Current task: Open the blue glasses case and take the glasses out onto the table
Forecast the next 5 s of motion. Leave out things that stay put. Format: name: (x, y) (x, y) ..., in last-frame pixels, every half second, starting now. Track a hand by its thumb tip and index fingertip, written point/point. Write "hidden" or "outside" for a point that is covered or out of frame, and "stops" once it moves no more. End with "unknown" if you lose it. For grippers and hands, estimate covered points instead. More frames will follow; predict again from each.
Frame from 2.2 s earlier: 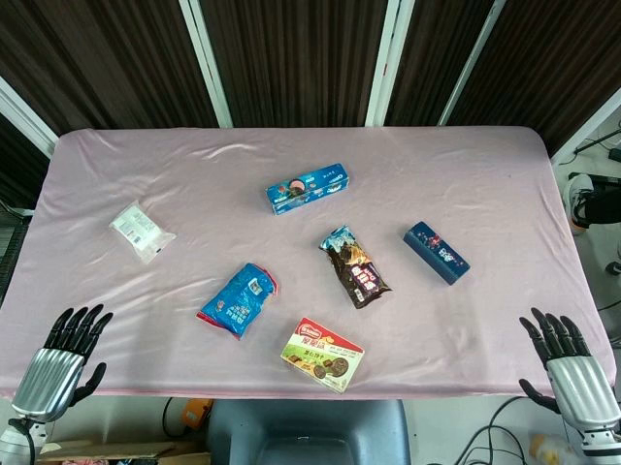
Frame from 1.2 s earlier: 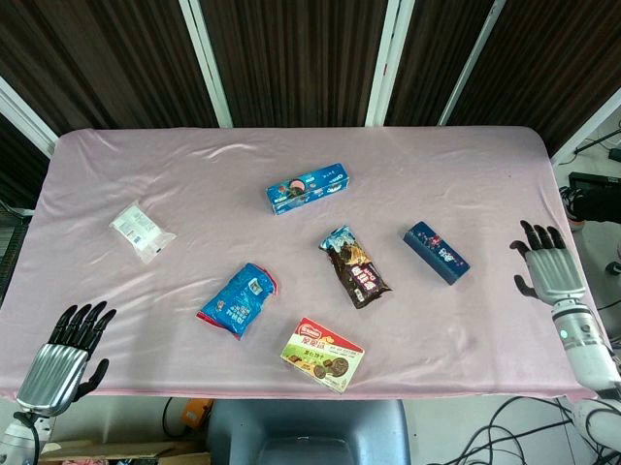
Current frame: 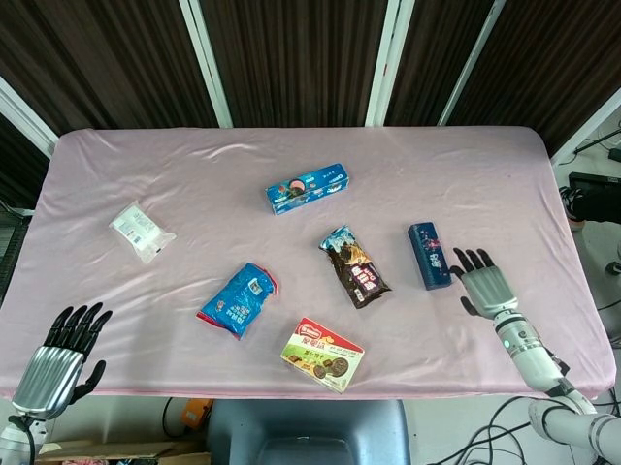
dark blue glasses case: (430, 256) (420, 254) (419, 251) (419, 251) (419, 251) (419, 251) (420, 252) (421, 254) (422, 246) (422, 240) (422, 240)
right robot hand: (463, 297)/(451, 270) (431, 294)/(416, 266) (430, 284)/(421, 257) (440, 269)/(431, 241) (443, 258)/(435, 230) (442, 260)/(435, 234) (442, 260)/(435, 237) (445, 258)/(439, 236) (455, 241)/(451, 216) (465, 235)/(462, 203) (431, 268)/(419, 235)

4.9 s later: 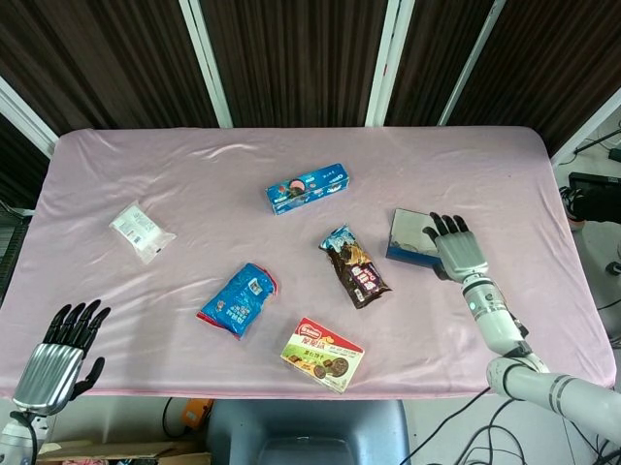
dark blue glasses case: (422, 240) (421, 241) (418, 243) (409, 256) (411, 288) (427, 303) (448, 299) (456, 294) stops
wire-rimmed glasses: (420, 252) (420, 252) (419, 254) (417, 265) (424, 289) (438, 293) (449, 285) stops
brown snack bag: (355, 267) (355, 267) (355, 267) (356, 272) (358, 293) (361, 297) stops
right robot hand: (436, 265)/(424, 231) (416, 273)/(405, 245) (405, 279)/(395, 252) (414, 304)/(398, 279) (441, 337)/(423, 314) (480, 344)/(461, 318) (490, 313)/(475, 287) (475, 286)/(465, 261) (463, 274)/(454, 251) (457, 273)/(450, 253) (456, 274)/(450, 254)

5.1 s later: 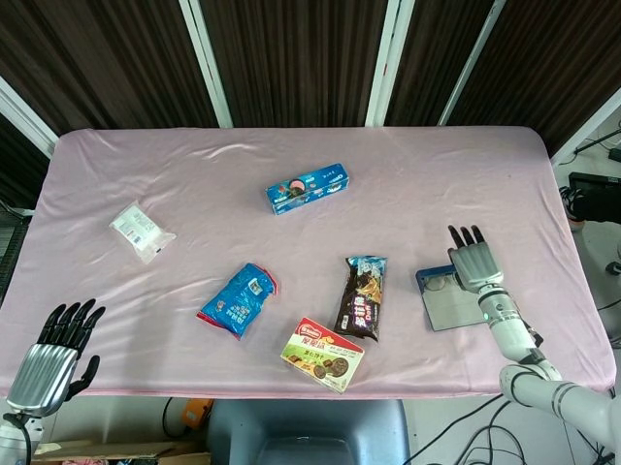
dark blue glasses case: (456, 295) (455, 299) (450, 294) (445, 288) (439, 289) (434, 290) (444, 288) (461, 279) (473, 270) (496, 267) (498, 268)
wire-rimmed glasses: (450, 281) (449, 283) (445, 279) (441, 277) (434, 281) (430, 285) (440, 288) (454, 299) stops
right robot hand: (456, 274)/(450, 254) (453, 275)/(448, 255) (450, 270)/(444, 250) (446, 267)/(440, 248) (441, 270)/(435, 252) (437, 272)/(433, 255) (450, 271)/(448, 254) (471, 266)/(469, 248) (489, 253)/(485, 232) (507, 250)/(504, 220) (502, 272)/(494, 219)

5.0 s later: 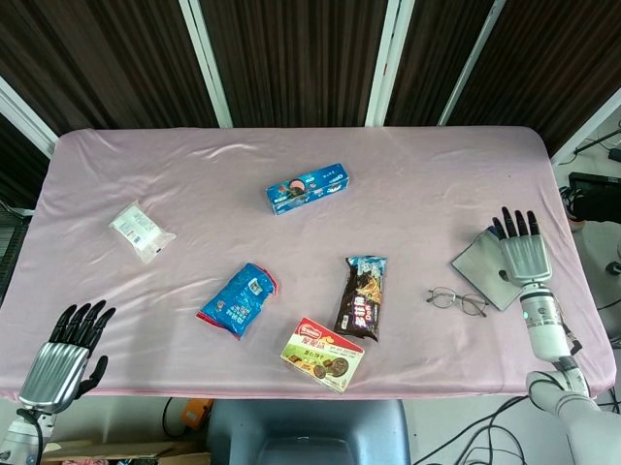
wire-rimmed glasses: (457, 301) (457, 301) (457, 301) (457, 301) (457, 301) (457, 301) (456, 301) (450, 282) (423, 246) (384, 242) (377, 248)
left robot hand: (105, 357)/(115, 309) (103, 357)/(112, 309) (101, 357)/(109, 309) (101, 357)/(109, 309) (100, 357)/(108, 309) (99, 358)/(106, 309) (97, 358)/(105, 310) (96, 358)/(104, 310) stops
right robot hand: (502, 272)/(494, 219) (477, 284)/(472, 263) (476, 297)/(472, 282) (467, 300)/(465, 290) (462, 300)/(461, 292) (460, 299)/(459, 293) (459, 298)/(458, 293) (452, 280)/(451, 273) (425, 245)/(426, 237) (384, 239)/(384, 224) (397, 253)/(394, 211)

